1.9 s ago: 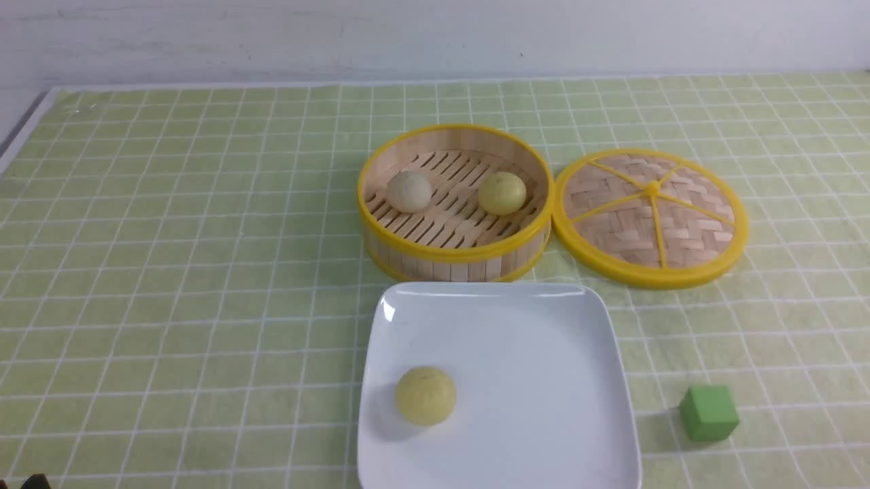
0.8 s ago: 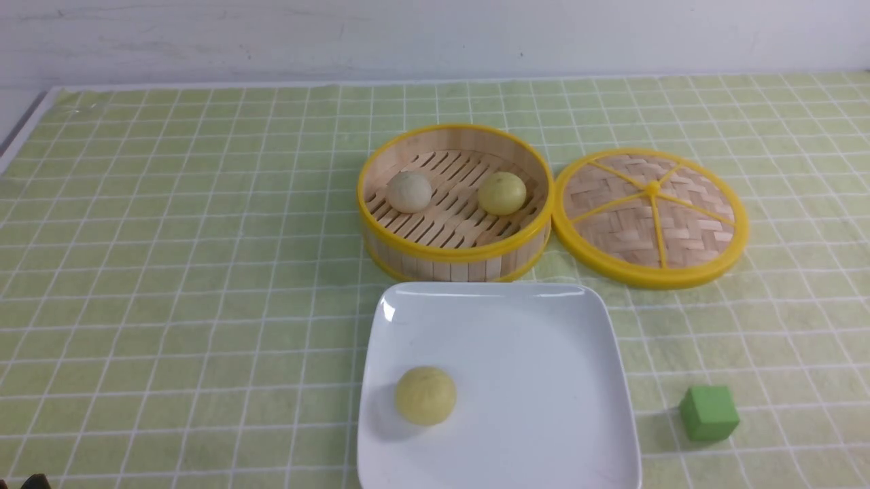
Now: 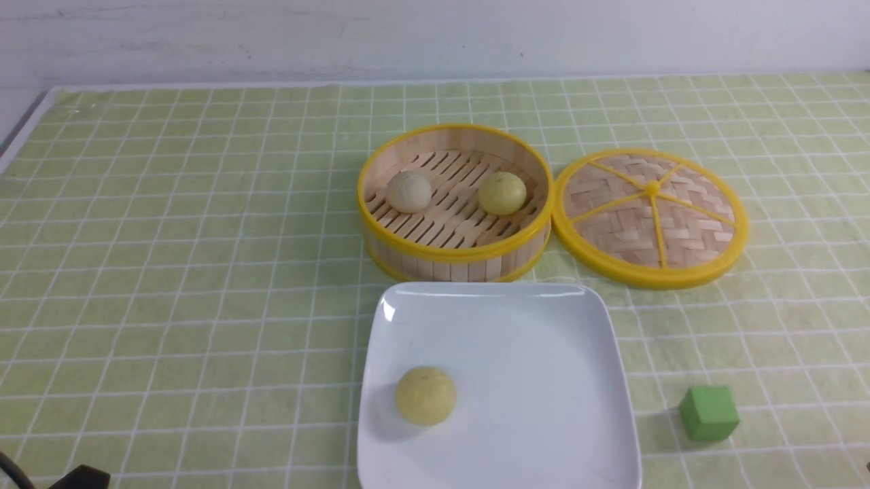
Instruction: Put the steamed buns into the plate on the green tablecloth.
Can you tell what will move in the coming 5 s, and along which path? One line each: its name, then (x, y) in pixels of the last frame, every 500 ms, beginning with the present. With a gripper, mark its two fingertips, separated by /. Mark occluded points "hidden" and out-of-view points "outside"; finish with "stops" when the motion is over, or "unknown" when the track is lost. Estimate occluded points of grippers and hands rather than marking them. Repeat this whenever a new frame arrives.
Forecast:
yellow steamed bun: (502, 193) (502, 193) (502, 193) (502, 193) (505, 191) (498, 183) (550, 167) (567, 278) (541, 369) stops
robot's left gripper: outside/(92, 481) (52, 457)/(57, 443) (72, 429)/(73, 429) (187, 395)/(189, 395) (193, 395)/(201, 392) (191, 382)/(204, 378) (189, 379)/(204, 374) (174, 369)/(192, 364) (173, 350)/(194, 344) (213, 277)/(213, 277) (345, 168)/(363, 164)
robot's right gripper: outside outside outside (677, 303)/(692, 305) (493, 194)/(525, 184) (489, 194)/(510, 187) (537, 38)/(540, 37) (555, 334)/(561, 333) (529, 322)/(575, 305) (818, 327)/(818, 327) outside

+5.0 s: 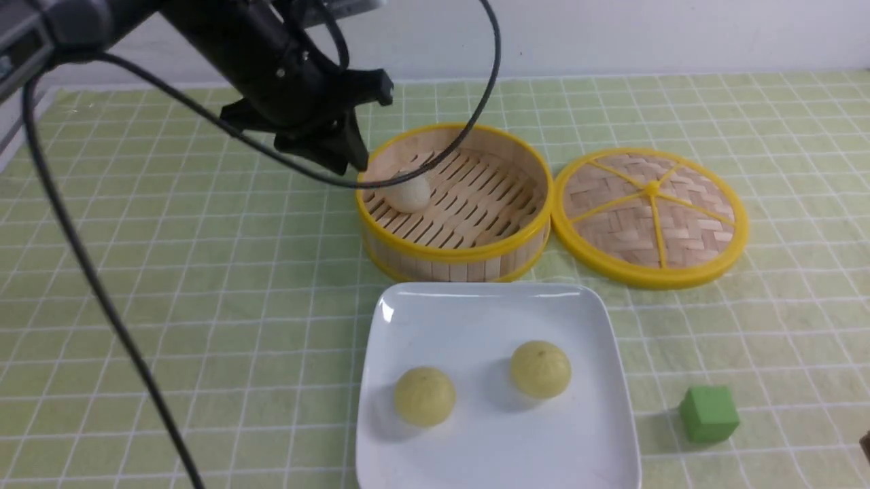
white steamed bun: (409, 192) (409, 192) (407, 170) (407, 169) (419, 249) (430, 329) (432, 345) stops
robot's left gripper: (345, 168)/(363, 164) (377, 175)/(410, 168) (399, 190)/(426, 187) (395, 66)/(397, 66) (427, 293)/(430, 293) (428, 314)/(472, 321) (419, 275)/(456, 283) (426, 280)/(426, 280) (417, 278)/(418, 278) (405, 278)/(407, 278) (370, 211)/(372, 212)
robot's right gripper: outside (852, 448)/(853, 447) (852, 450)/(854, 448) (851, 450)/(854, 448) (852, 452)/(855, 449) outside outside outside outside outside outside

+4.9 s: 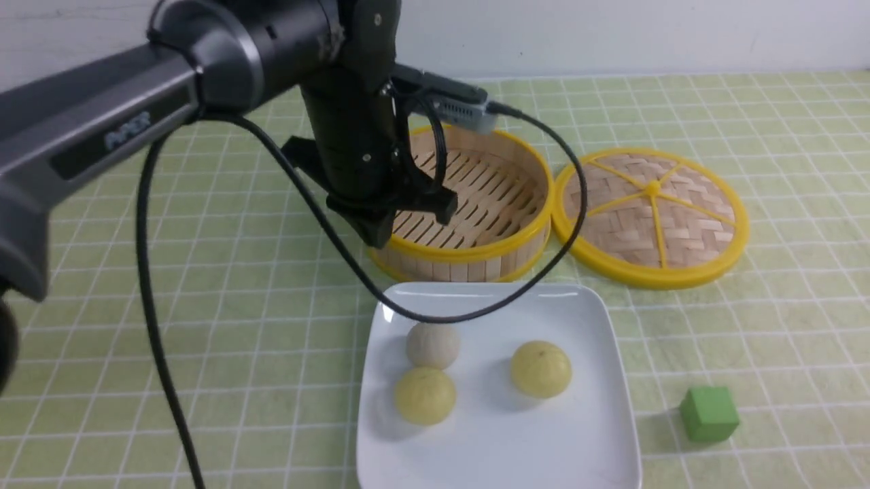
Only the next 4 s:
robot's left gripper: (380, 240)/(382, 240) (277, 80)/(280, 81) (121, 264)/(124, 265) (232, 346)/(234, 347) (230, 358)/(235, 359) (139, 384)/(145, 385) outside outside outside

